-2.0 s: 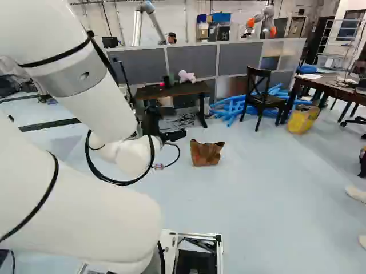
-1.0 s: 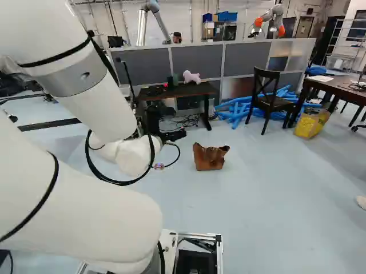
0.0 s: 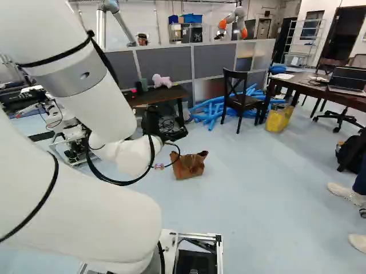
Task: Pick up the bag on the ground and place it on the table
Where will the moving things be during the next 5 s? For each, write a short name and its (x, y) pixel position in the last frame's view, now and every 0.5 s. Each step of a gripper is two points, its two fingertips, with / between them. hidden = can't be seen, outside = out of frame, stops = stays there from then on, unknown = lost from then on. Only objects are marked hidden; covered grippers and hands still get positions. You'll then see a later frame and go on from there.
brown Trader Joe's bag: (189, 165) (183, 171) (179, 178) (176, 186) (174, 195) (172, 202) stops
black gripper with orange fingertips: (156, 130)/(154, 110) (156, 130)/(154, 110) (156, 130)/(154, 110) (156, 130)/(154, 110) (156, 130)/(154, 110) (157, 129)/(155, 109) (158, 125)/(156, 106) (159, 127)/(156, 108) (160, 132)/(153, 116) (168, 147)/(149, 141) (173, 161)/(149, 162)

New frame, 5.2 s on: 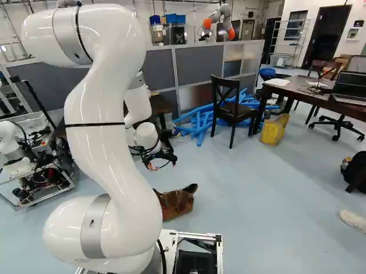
black gripper with orange fingertips: (174, 166)/(150, 170) (174, 171)/(151, 172) (174, 177)/(153, 175) (174, 182)/(154, 180) (174, 187)/(155, 183) (174, 191)/(159, 185) (173, 195)/(163, 188) (172, 199)/(166, 190) (169, 203)/(167, 194) (169, 203)/(167, 196) (169, 199)/(168, 197)

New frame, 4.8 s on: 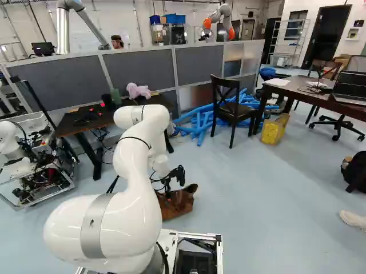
brown Trader Joe's bag: (173, 203) (173, 203) (173, 203) (172, 200) (172, 197) (171, 195) (170, 192) (168, 189) (166, 190) (165, 194) (164, 195)
black gripper with orange fingertips: (169, 200)/(168, 197) (169, 198)/(168, 196) (169, 195)/(168, 194) (168, 192)/(167, 191) (167, 190)/(167, 188) (167, 186)/(166, 185) (166, 184)/(165, 182) (163, 182)/(163, 180) (161, 183)/(160, 181) (159, 186)/(158, 184) (158, 187)/(158, 185)

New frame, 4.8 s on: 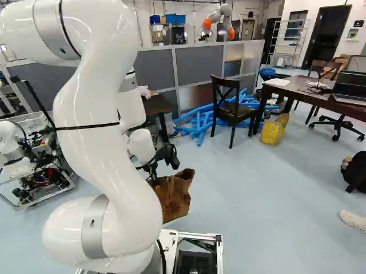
brown Trader Joe's bag: (164, 196) (165, 193) (166, 191) (171, 189) (176, 184) (178, 172) (177, 164) (174, 158) (170, 155) (167, 150) (165, 144)
black gripper with orange fingertips: (158, 188)/(157, 186) (159, 185)/(158, 183) (161, 182)/(160, 180) (166, 178)/(165, 176) (171, 172)/(171, 170) (174, 162)/(173, 160) (173, 154)/(173, 152) (171, 147)/(170, 146) (167, 142)/(166, 141) (164, 137)/(163, 135) (162, 132)/(162, 130)

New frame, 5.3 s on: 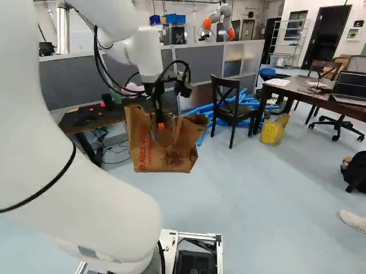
brown Trader Joe's bag: (164, 141) (162, 136) (164, 129) (165, 126) stops
black gripper with orange fingertips: (161, 128)/(161, 127) (160, 123)/(160, 121) (162, 116)/(161, 114) (162, 112)/(162, 111) stops

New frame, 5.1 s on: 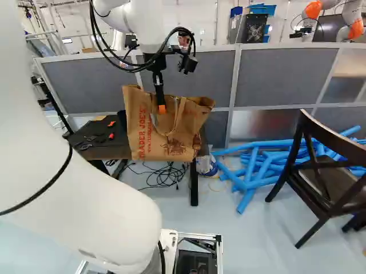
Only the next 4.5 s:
brown Trader Joe's bag: (165, 125) (165, 125) (166, 125) (166, 124) (170, 124) (173, 124) (175, 127) (174, 129) (171, 131) (170, 132)
black gripper with orange fingertips: (162, 112)/(162, 111) (162, 112)/(162, 111) (163, 112)/(162, 111) (164, 111)/(163, 110) (167, 111)/(167, 109) (171, 113)/(170, 111) (173, 116)/(172, 115) (173, 120)/(173, 117) (174, 123)/(173, 115) (174, 123)/(173, 112)

